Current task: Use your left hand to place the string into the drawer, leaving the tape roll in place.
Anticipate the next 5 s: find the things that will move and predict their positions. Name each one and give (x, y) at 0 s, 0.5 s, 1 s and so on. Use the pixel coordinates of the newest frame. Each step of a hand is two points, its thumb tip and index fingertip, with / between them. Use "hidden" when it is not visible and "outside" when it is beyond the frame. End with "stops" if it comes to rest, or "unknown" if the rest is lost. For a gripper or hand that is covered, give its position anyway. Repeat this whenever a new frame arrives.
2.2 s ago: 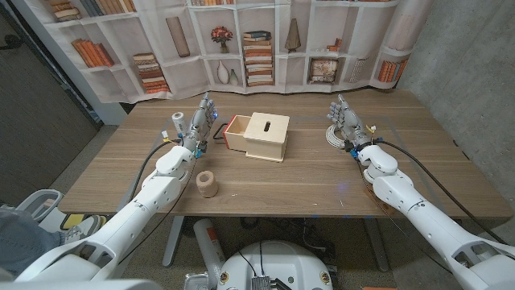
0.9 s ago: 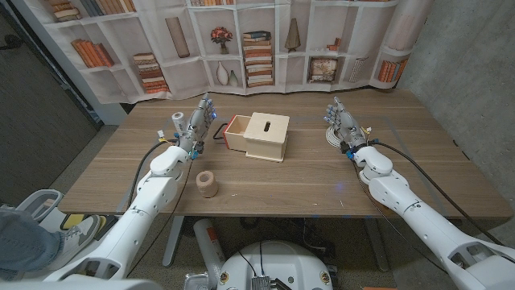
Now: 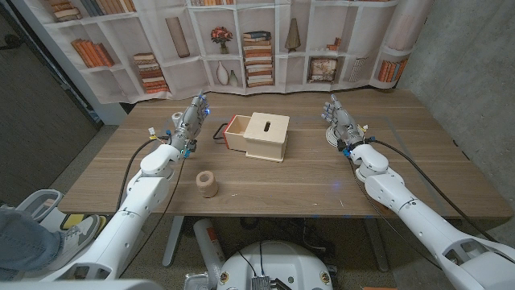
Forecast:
left robot hand: (201, 92)/(204, 97) (196, 90)/(200, 95) (191, 91)/(195, 95) (185, 90)/(190, 94) (180, 90)/(186, 94) (174, 90)/(180, 94) (167, 92)/(173, 95) (161, 94)/(167, 98) (155, 96)/(161, 100) (150, 97)/(156, 101) (144, 101)/(150, 106)

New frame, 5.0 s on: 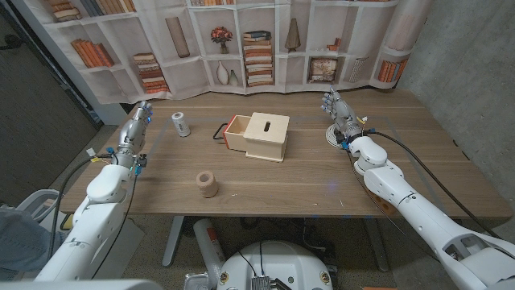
left robot hand: (144, 101)/(150, 106) (141, 106)/(145, 110) (146, 109)/(141, 111) (156, 110)/(143, 111) (165, 111)/(150, 109) (172, 109)/(155, 106) (178, 109)/(161, 105) (182, 110)/(166, 105) (185, 112)/(168, 108) (187, 115)/(171, 109) (189, 117)/(172, 111)

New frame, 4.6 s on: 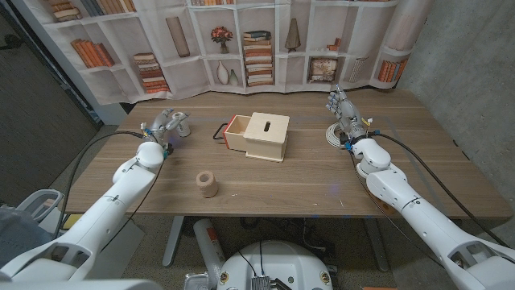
white spool of string: (181, 124) (182, 124) (182, 124) (182, 124) (182, 123) (182, 123) (184, 121) (185, 120) (187, 117) (189, 115) (191, 112)
left robot hand: (188, 115)/(171, 110) (189, 118)/(173, 111) (190, 120)/(174, 113) (190, 121)/(175, 114) (190, 121)/(176, 114) (190, 121)/(177, 114) (192, 120)/(178, 112) (194, 119)/(180, 111) (196, 116)/(181, 108) (197, 113)/(183, 106) (198, 111)/(185, 103)

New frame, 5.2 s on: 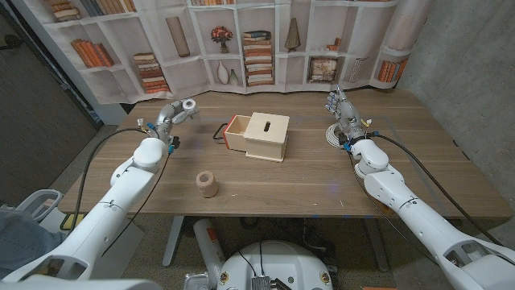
white spool of string: (192, 110) (195, 108) (197, 105) (201, 104) (206, 104) (211, 104) (215, 105) (219, 107) (222, 107) (226, 108) (232, 110)
left robot hand: (199, 110)/(186, 101) (202, 107)/(188, 99) (204, 105)/(191, 96) (206, 105)/(194, 96) (208, 106)/(200, 95) (211, 107)/(205, 94) (214, 107)/(210, 95) (217, 108)/(213, 96) (220, 108)/(216, 97) (224, 109)/(221, 98) (228, 111)/(227, 99)

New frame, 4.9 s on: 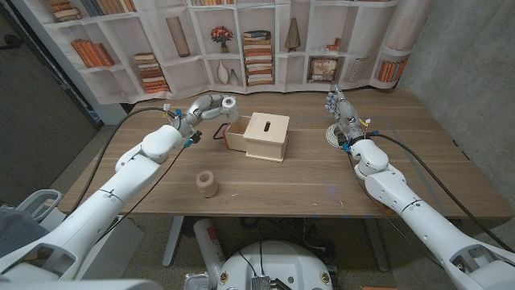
white spool of string: (231, 110) (234, 113) (237, 114) (238, 116) (239, 118) (239, 121) (238, 121) (237, 122) (238, 122) (239, 122) (239, 131)
left robot hand: (228, 110)/(226, 99) (231, 113)/(230, 101) (232, 114)/(234, 102) (233, 116)/(236, 104) (233, 118)/(236, 106) (233, 121)/(237, 109) (231, 121)/(235, 110) (230, 122)/(234, 110) (233, 121)/(235, 109) (237, 120)/(240, 108) (239, 121)/(243, 109)

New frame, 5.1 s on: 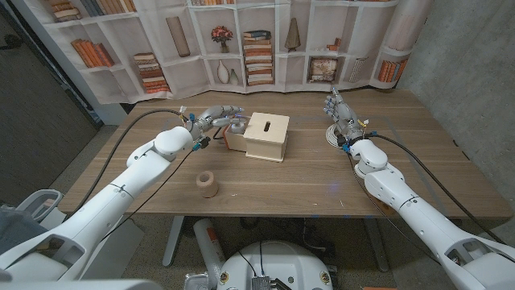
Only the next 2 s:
left robot hand: (240, 121)/(244, 110) (240, 120)/(244, 109) (238, 114)/(241, 104) (236, 108)/(238, 100) (234, 102)/(235, 95)

